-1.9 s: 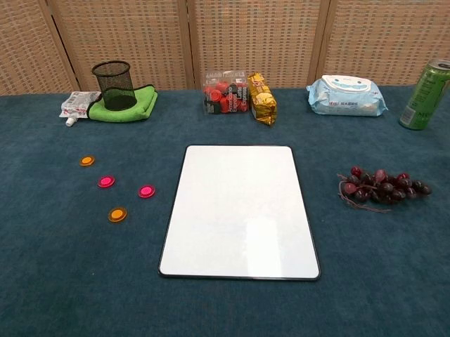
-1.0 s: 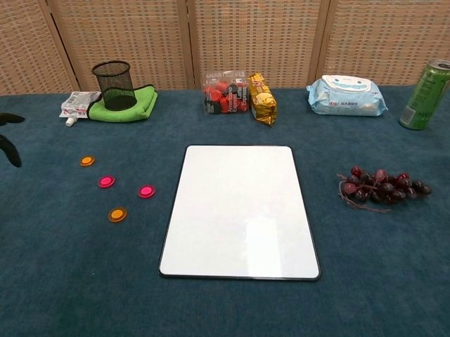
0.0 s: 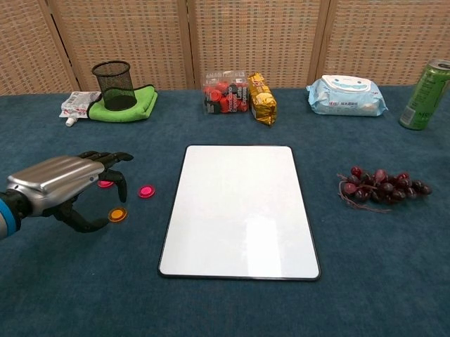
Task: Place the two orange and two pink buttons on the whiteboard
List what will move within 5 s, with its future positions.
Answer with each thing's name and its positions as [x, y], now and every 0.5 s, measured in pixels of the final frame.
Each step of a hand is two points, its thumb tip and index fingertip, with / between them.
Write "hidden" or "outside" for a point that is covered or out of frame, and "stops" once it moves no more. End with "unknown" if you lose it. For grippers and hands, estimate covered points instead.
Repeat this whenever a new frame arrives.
orange round button: [117, 214] [117, 214] [119, 211] [157, 206] [189, 217] [199, 229] stops
pink round button: [146, 191] [146, 191] [146, 191] [146, 191] hidden hidden [146, 191] [146, 191] [146, 191] [145, 192] [162, 177]
silver and black robot hand: [108, 221]/[124, 201] [112, 224]/[127, 206] [115, 221]/[129, 205] [154, 218]/[166, 201] [181, 223]/[200, 193] [168, 212]/[191, 178] [144, 192]/[159, 170] [145, 200]/[158, 179] [143, 202]/[154, 183] [142, 202]/[149, 185] [159, 185]/[165, 170]

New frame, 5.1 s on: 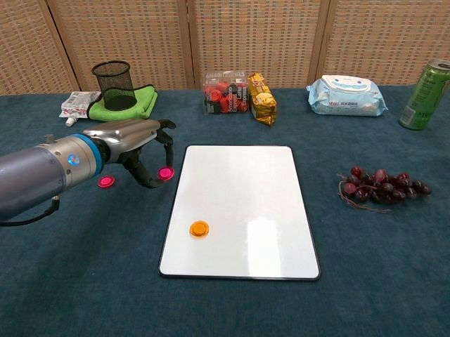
pink round button: [166, 173] [207, 184] [240, 215] [239, 224] [238, 228] stops
pink round button: [106, 181] hidden [106, 181] hidden [106, 181] [106, 181] [106, 181] [106, 181] [106, 183] [112, 176] [187, 169]
silver and black robot hand: [163, 181]/[169, 166] [206, 193]/[210, 178] [238, 225]/[243, 208] [228, 221]/[245, 188] [164, 193]/[180, 168] [104, 178]/[116, 163] [93, 185]/[105, 170] [99, 190]/[109, 175] [103, 191]/[110, 177] [110, 183]/[117, 170] [185, 178]/[193, 164]

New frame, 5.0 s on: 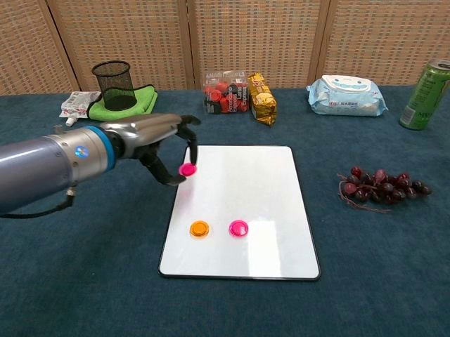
pink round button: [187, 169] [237, 199] [238, 200] stops
silver and black robot hand: [185, 178]/[193, 164] [235, 207]/[243, 192] [235, 209]/[242, 194] [234, 209]/[246, 185] [184, 190]/[198, 166] [92, 163]/[107, 141] [72, 162]/[85, 141] [82, 166]/[93, 146] [85, 166]/[94, 150] [85, 165]/[90, 154] [83, 168]/[86, 156]

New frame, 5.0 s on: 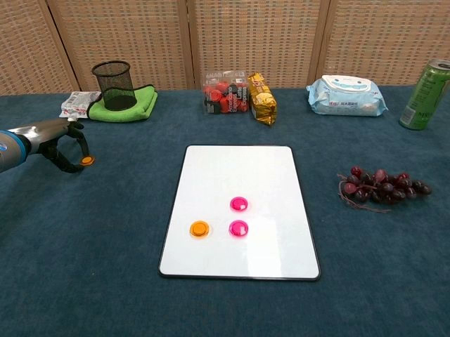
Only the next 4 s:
orange round button: [87, 161] [90, 159] [127, 150] [182, 185] [191, 198] [194, 200] stops
silver and black robot hand: [83, 168]/[86, 156] [86, 166]/[88, 154] [122, 157]/[127, 145] [175, 192]/[183, 178] [184, 205]/[192, 191] [187, 206]/[195, 193] [188, 208]/[195, 194] [190, 206]/[205, 185] [157, 155]/[179, 104]

